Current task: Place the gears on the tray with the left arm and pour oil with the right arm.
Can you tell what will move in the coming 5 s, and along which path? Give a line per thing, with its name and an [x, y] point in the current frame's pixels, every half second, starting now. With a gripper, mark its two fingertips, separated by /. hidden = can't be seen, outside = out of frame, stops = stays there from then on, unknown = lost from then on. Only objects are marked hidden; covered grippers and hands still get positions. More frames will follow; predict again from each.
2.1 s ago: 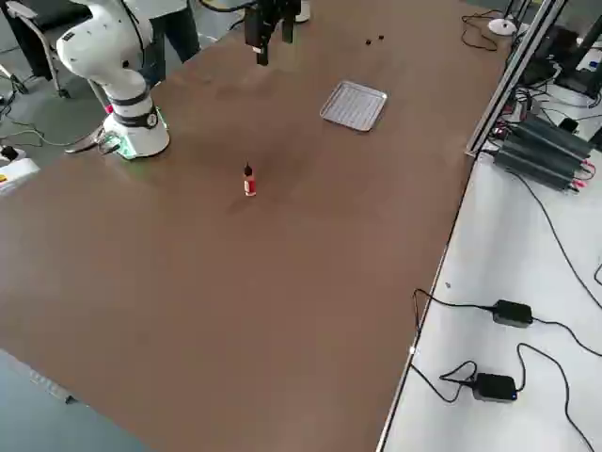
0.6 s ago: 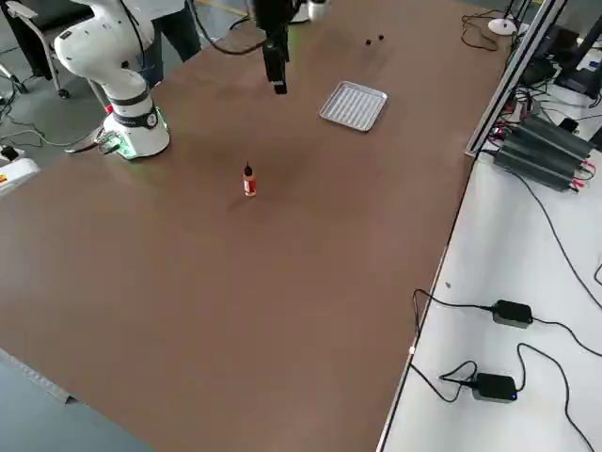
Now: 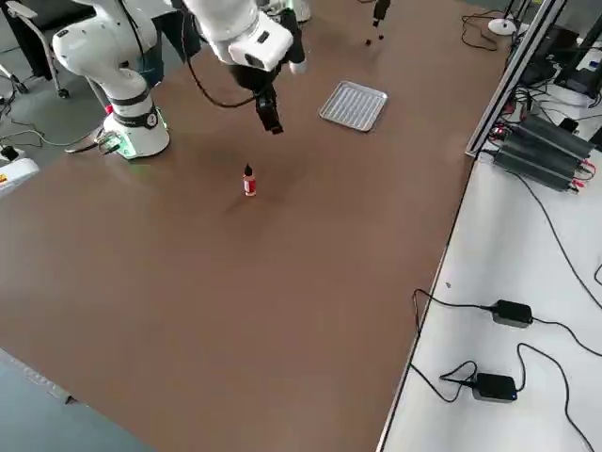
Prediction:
small black gear: [368, 42] [368, 42] [368, 42] [368, 42] [373, 42] [382, 40] [369, 60] [357, 80] [354, 91] [352, 103] [352, 103]
robot's left gripper: [376, 25]/[381, 18] [368, 41]/[373, 36] [367, 42]/[370, 38] [364, 43]/[367, 40] [366, 43]/[367, 41] [380, 41]/[381, 39] [376, 49]/[377, 47] [355, 79]/[355, 77] [349, 100]/[349, 97] [371, 86]/[370, 78] [396, 52]/[395, 45]
robot's right gripper: [278, 131]/[272, 98] [271, 154]/[255, 124] [261, 177]/[239, 152] [252, 199]/[229, 177] [251, 205]/[227, 188] [251, 198]/[226, 185] [250, 199]/[226, 185] [254, 194]/[231, 182] [258, 192]/[238, 181] [261, 190]/[243, 181] [262, 190]/[247, 182]

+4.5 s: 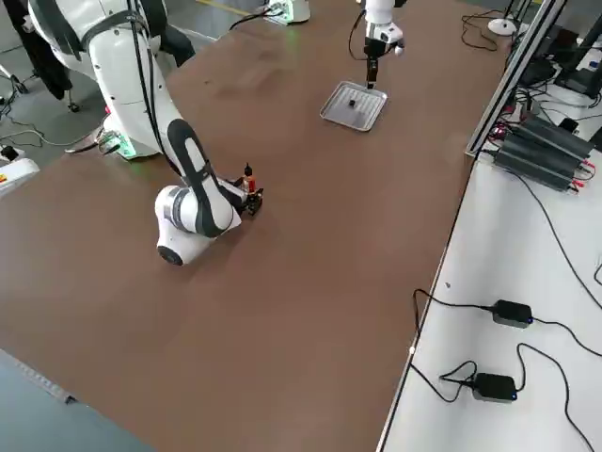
small oil bottle with red label: [249, 182] [251, 182] [252, 182] [253, 182] [256, 181] [258, 179] [271, 169] [284, 159] [295, 151] [305, 143] [311, 138]
small black gear: hidden hidden hidden [381, 38] [381, 38] [381, 38] [391, 38] [396, 42] [383, 62] [369, 83] [362, 96]
robot's left gripper: [371, 86]/[370, 78] [396, 52]/[395, 45] [398, 41]/[399, 35] [389, 38]/[390, 32] [382, 37]/[383, 31] [380, 38]/[382, 34] [383, 37]/[384, 34] [402, 38]/[402, 35] [397, 50]/[396, 48] [370, 81]/[368, 78] [358, 100]/[357, 97]
robot's right gripper: [261, 190]/[243, 181] [262, 190]/[247, 182] [262, 191]/[249, 184] [261, 190]/[251, 185] [263, 189]/[253, 184] [264, 187]/[256, 182] [274, 179]/[266, 174] [291, 165]/[283, 160] [303, 157]/[295, 152] [312, 151]/[304, 146] [316, 149]/[309, 144]

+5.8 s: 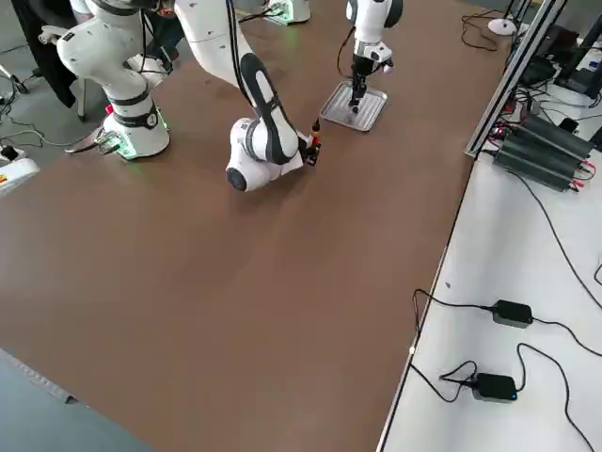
small oil bottle with red label: [315, 135] [321, 121] [328, 108] [334, 94] [336, 83] [338, 72] [340, 63] stops
robot's left gripper: [356, 103]/[354, 98] [379, 85]/[375, 79] [421, 19]/[416, 9] outside outside outside outside outside outside outside outside
robot's right gripper: [318, 146]/[311, 141] [321, 142]/[314, 137] [327, 126]/[320, 122] [336, 105]/[330, 99] [339, 85]/[334, 79] [341, 67]/[335, 61] [342, 74]/[338, 68] [342, 76]/[338, 69] [341, 76]/[337, 68] [340, 71]/[338, 63] [338, 71]/[338, 62]

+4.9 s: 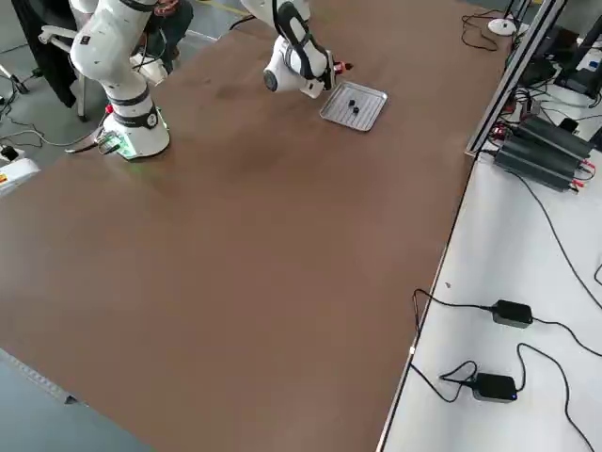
small oil bottle with red label: [340, 68] [340, 64] [340, 59] [344, 65] [347, 69] [347, 72] [347, 72] [347, 74] [351, 75] [359, 69] [361, 71]
robot's right gripper: [339, 71]/[338, 63] [336, 66]/[337, 58] [338, 58]/[340, 51] [340, 60]/[343, 53] [343, 63]/[346, 57] [342, 63]/[346, 58] [342, 63]/[346, 58] [342, 72]/[345, 65] [350, 77]/[351, 68] [358, 75]/[356, 67] [368, 76]/[364, 70]

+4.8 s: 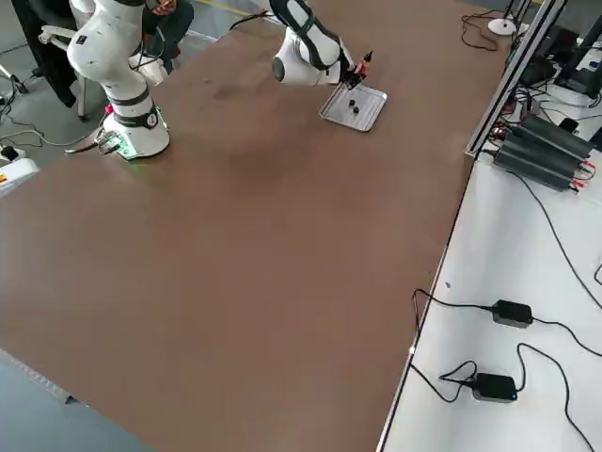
small oil bottle with red label: [363, 66] [359, 77] [354, 89] [347, 101] [335, 113] [315, 127] [293, 141] [275, 153] [264, 161] [253, 169] [246, 176]
robot's right gripper: [364, 76]/[360, 69] [370, 77]/[366, 71] [356, 98]/[352, 92] [351, 113]/[346, 107] [338, 127]/[333, 121] [322, 140]/[316, 135] [301, 153]/[294, 149] [279, 165]/[271, 161] [260, 173]/[252, 169] [254, 181]/[246, 177] [254, 185]/[245, 181]

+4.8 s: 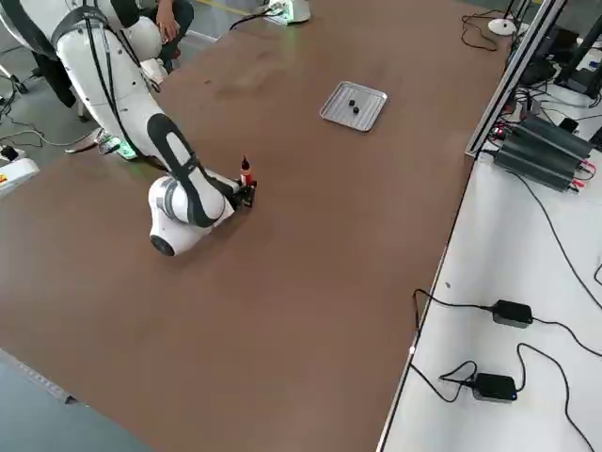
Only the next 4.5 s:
robot's right gripper: [255, 184]/[246, 180] [255, 186]/[244, 181] [258, 188]/[239, 180] [259, 184]/[235, 173] [259, 179]/[235, 169] [259, 169]/[233, 159] [261, 161]/[235, 151] [277, 145]/[250, 133] [291, 138]/[266, 119] [310, 121]/[292, 95]

